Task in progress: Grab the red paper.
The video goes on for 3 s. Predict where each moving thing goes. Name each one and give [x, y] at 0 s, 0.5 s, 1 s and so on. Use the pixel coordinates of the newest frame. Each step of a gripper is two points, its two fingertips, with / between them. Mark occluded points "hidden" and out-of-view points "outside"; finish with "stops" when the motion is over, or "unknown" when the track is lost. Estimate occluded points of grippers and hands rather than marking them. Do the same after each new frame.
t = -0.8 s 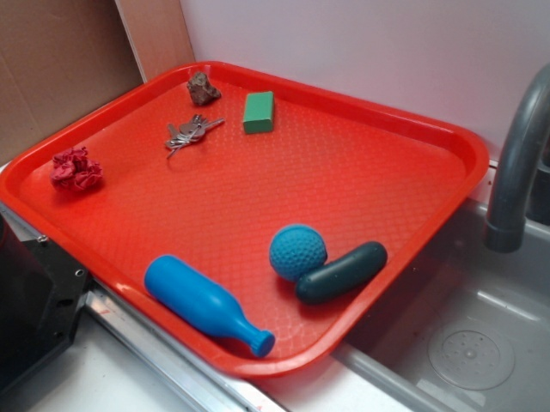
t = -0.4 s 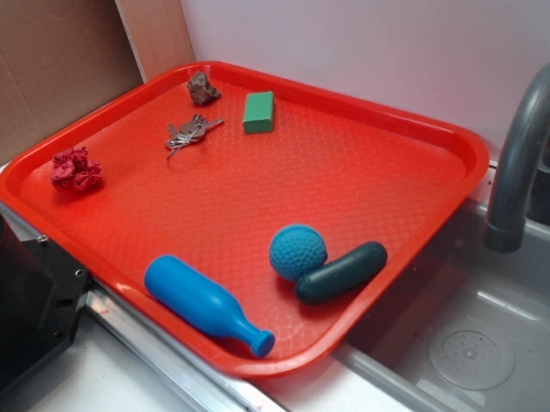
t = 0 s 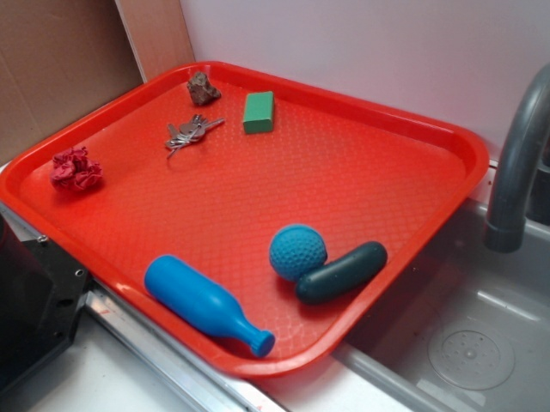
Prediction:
crumpled red paper: [77, 170] [77, 170] [77, 170] [77, 170] [79, 170] [70, 168] [60, 167]
robot's right gripper: outside outside [26, 38]/[79, 52] [35, 98]/[86, 114] [53, 153]/[98, 166] [68, 172]/[105, 182] [61, 129]/[97, 134]

